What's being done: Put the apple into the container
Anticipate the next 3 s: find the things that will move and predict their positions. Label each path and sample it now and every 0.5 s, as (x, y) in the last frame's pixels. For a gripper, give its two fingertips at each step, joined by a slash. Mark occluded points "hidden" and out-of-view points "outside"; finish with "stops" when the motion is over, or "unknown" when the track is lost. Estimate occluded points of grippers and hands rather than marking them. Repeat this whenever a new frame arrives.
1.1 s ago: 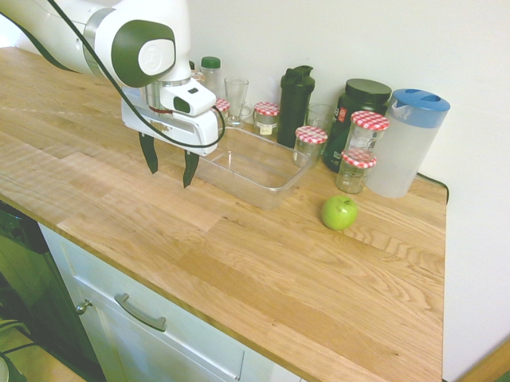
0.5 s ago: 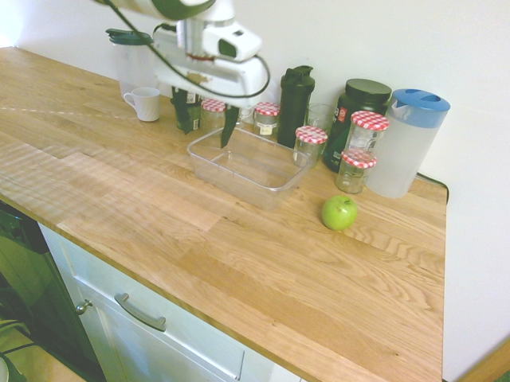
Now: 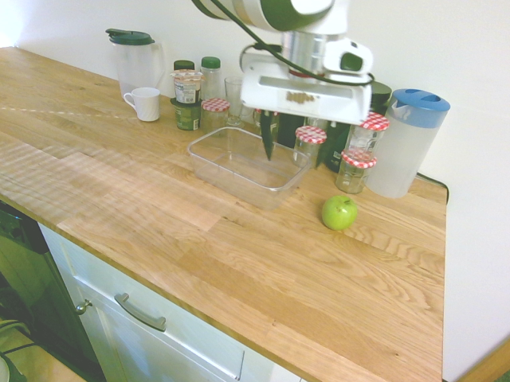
green apple: (339, 213) (339, 213) (339, 213) (341, 210) (321, 196) (271, 170) (241, 155)
robot gripper: (269, 161)/(316, 168) (317, 197)/(360, 205) (320, 209)/(361, 217) (321, 217)/(357, 226) (301, 203)/(336, 212) (253, 179)/(286, 184) (225, 164)/(257, 168)

